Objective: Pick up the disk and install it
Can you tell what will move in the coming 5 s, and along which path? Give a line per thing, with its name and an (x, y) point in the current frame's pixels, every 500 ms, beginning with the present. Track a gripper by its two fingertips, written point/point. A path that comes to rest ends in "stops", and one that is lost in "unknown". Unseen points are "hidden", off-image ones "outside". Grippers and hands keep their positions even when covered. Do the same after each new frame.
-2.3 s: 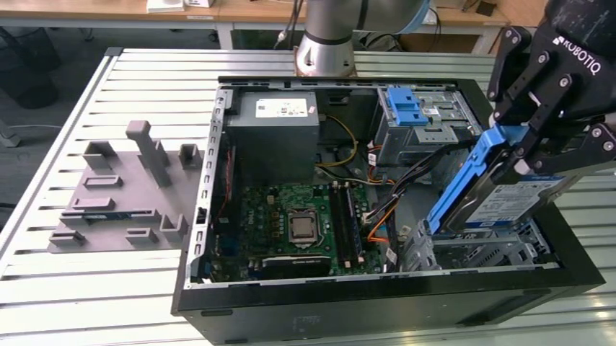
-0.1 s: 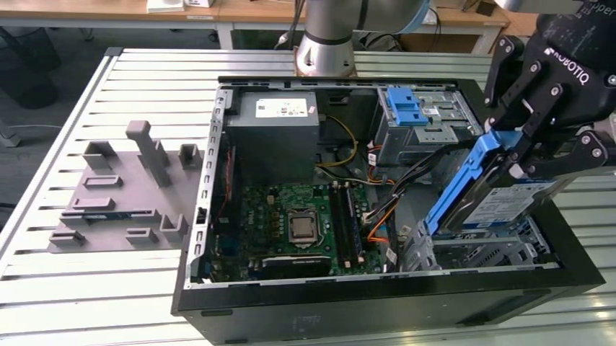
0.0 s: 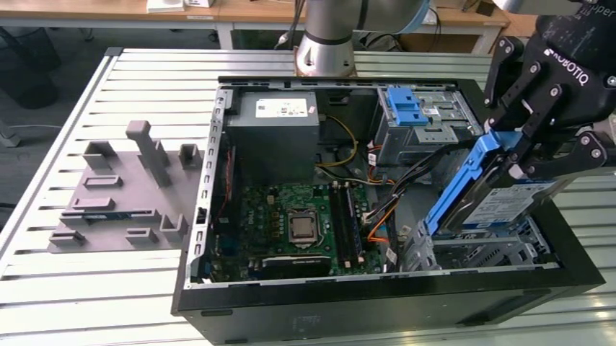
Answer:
hard disk in blue caddy: (506, 188) (505, 189) (504, 190) (502, 191) (501, 193) (500, 194) (500, 194) (499, 195) (498, 196) (496, 197) (482, 214)
black two-finger gripper: (499, 184)/(494, 162) (497, 186)/(492, 164) (495, 188)/(490, 166) (494, 189)/(489, 168) (492, 191)/(487, 171) (490, 193)/(485, 173) (489, 194)/(484, 174) (488, 195)/(484, 175) (487, 197)/(482, 177) (485, 199)/(481, 179) (483, 202)/(475, 178)

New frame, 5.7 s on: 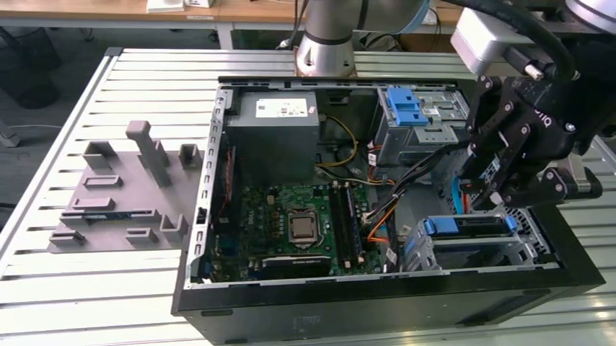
black two-finger gripper: (480, 208)/(466, 176) (474, 205)/(466, 186) (469, 205)/(464, 192) (467, 206)/(463, 195) (466, 207)/(462, 196) (472, 206)/(468, 196) (480, 205)/(475, 195) (488, 205)/(482, 194) (495, 204)/(489, 193) (501, 201)/(495, 190) (503, 199)/(497, 188)

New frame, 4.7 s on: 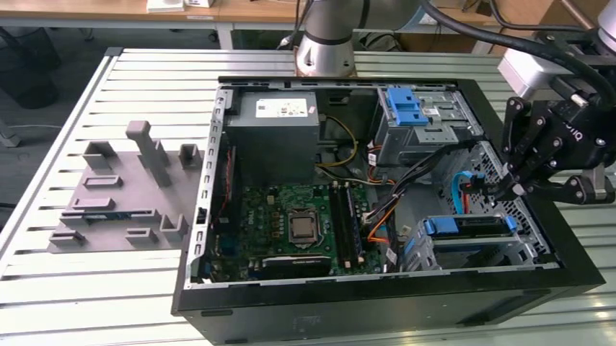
black two-finger gripper: (503, 199)/(497, 188) (503, 199)/(497, 188) (503, 199)/(497, 188) (503, 199)/(497, 188) (501, 196)/(494, 186) (499, 194)/(492, 183) (497, 193)/(491, 182) stops

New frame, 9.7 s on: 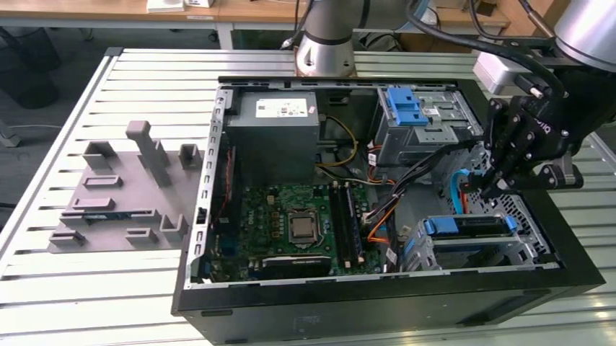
red and black power cable: (469, 196) (470, 198) (471, 199) (473, 201) (474, 202) (475, 203) stops
black two-finger gripper: (486, 197)/(483, 191) (487, 201)/(484, 195) (488, 205)/(485, 200) (489, 210)/(486, 204) (489, 212)/(486, 206) (489, 214)/(486, 208) (489, 216)/(486, 210) (488, 219)/(485, 214) stops

